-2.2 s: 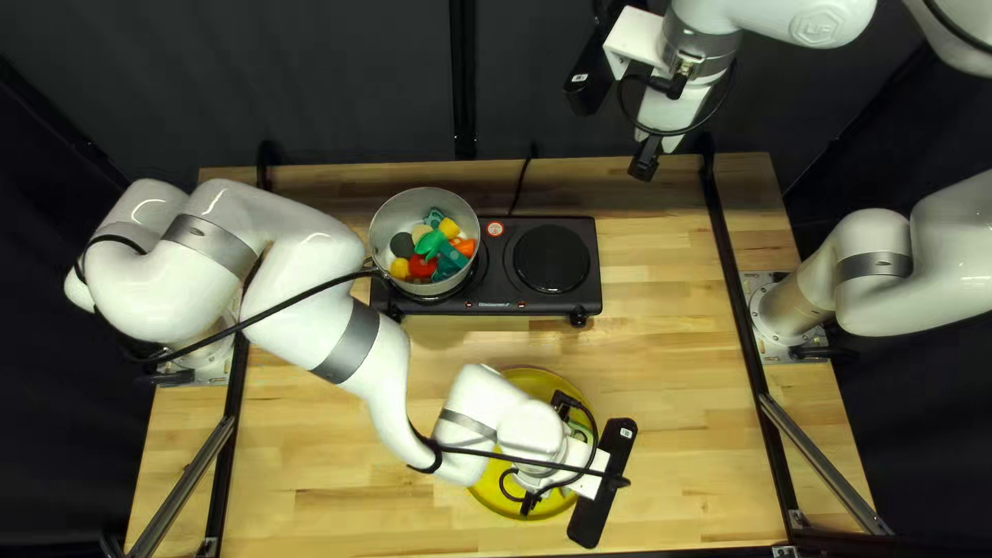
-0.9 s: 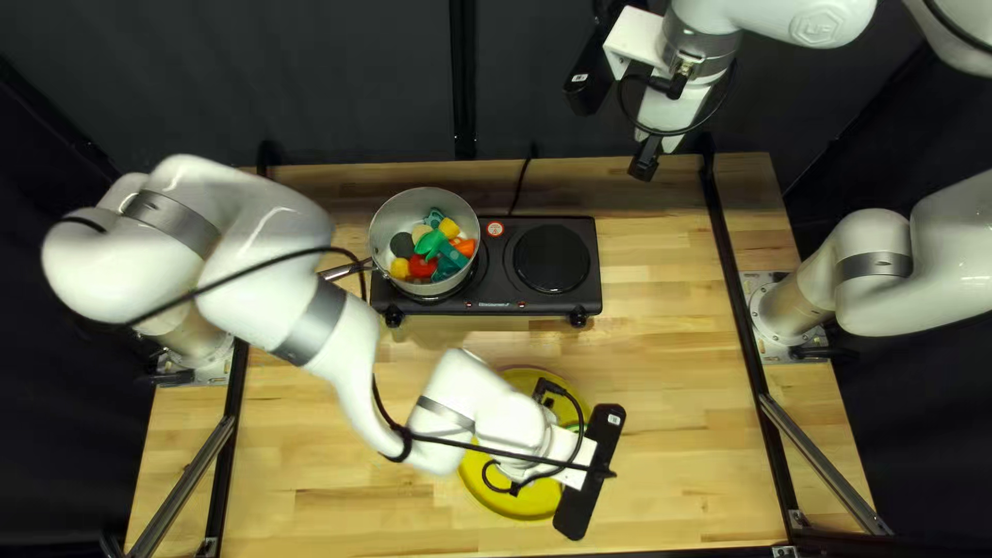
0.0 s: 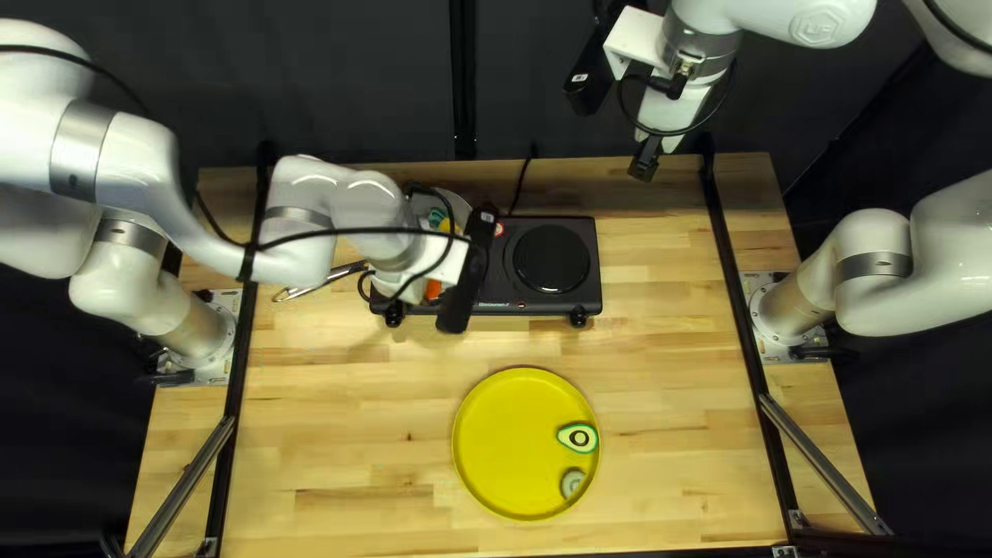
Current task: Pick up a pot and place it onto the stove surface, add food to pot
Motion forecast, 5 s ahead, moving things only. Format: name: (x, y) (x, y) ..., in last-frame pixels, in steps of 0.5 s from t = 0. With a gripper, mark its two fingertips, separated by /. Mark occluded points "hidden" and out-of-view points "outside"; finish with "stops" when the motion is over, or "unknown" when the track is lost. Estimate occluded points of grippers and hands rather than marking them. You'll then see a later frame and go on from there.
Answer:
orange toy vegetable piece: (431, 287) hidden hidden hidden (387, 250) stops
toy avocado half: (577, 437) (577, 437) (577, 437) (577, 437) (577, 437) (577, 437) (577, 437) (577, 438) (577, 438) (568, 436) (532, 414)
left gripper: (423, 301)/(436, 273) (395, 266)/(407, 233) (409, 291)/(423, 233) (458, 370)/(472, 309) (506, 448)/(520, 386) (540, 470)/(551, 408) (552, 476)/(562, 414) (557, 478)/(566, 417) (559, 479)/(568, 419) (551, 465)/(557, 423) (509, 444)/(518, 402)

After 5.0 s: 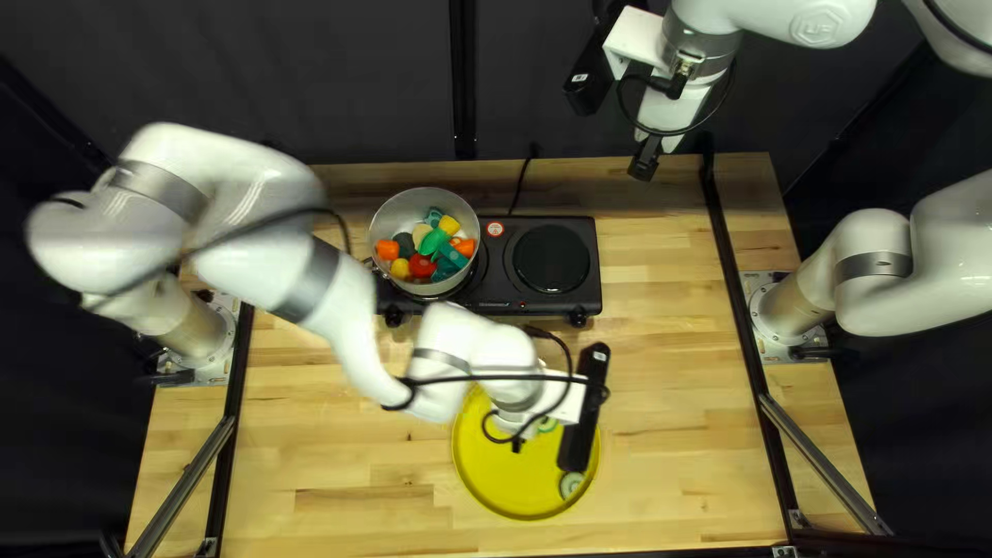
toy avocado half: (539, 419) (482, 349) (443, 269) (414, 213) hidden (408, 219) stops
left gripper: (516, 448)/(525, 406) (459, 379)/(468, 337) (426, 298)/(431, 256) (405, 253)/(405, 196) (400, 263)/(400, 200) (455, 391)/(459, 326) (490, 448)/(492, 383) (519, 489)/(512, 425) (542, 514)/(528, 451) (559, 524)/(543, 463) (572, 525)/(552, 466)

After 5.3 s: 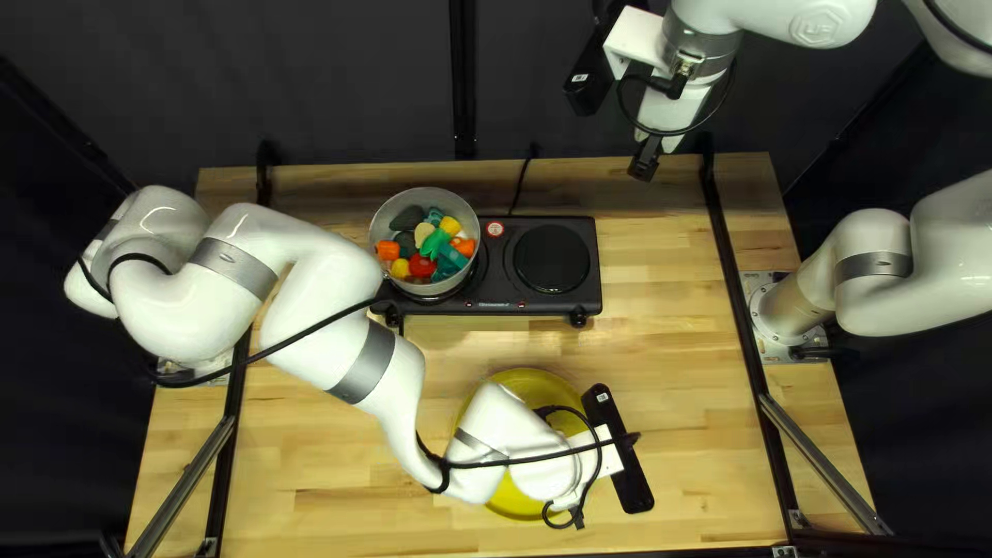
left gripper: (580, 525)/(558, 468) (578, 525)/(557, 468) (578, 525)/(556, 468) (577, 521)/(556, 464) (576, 516)/(554, 458) (577, 520)/(556, 462) (576, 523)/(555, 466) (575, 520)/(553, 463) (574, 511)/(553, 454) (571, 504)/(553, 453) (569, 499)/(555, 458)

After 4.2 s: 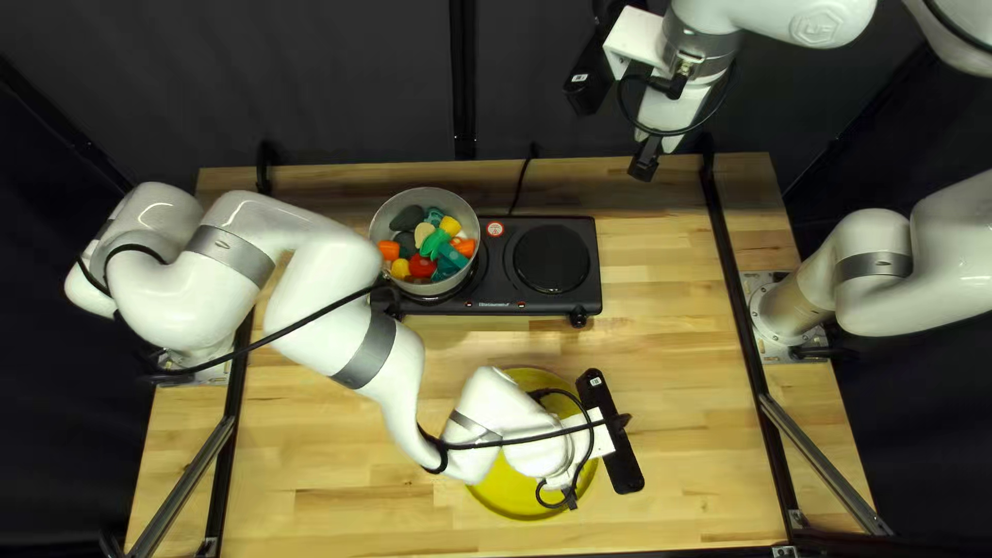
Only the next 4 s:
left gripper: (572, 507)/(552, 450) (570, 502)/(554, 455) (568, 497)/(556, 461) (544, 465)/(533, 435) (483, 374)/(468, 346) (422, 272)/(405, 247) (415, 262)/(391, 225) (409, 294)/(385, 237) (389, 320)/(375, 259)

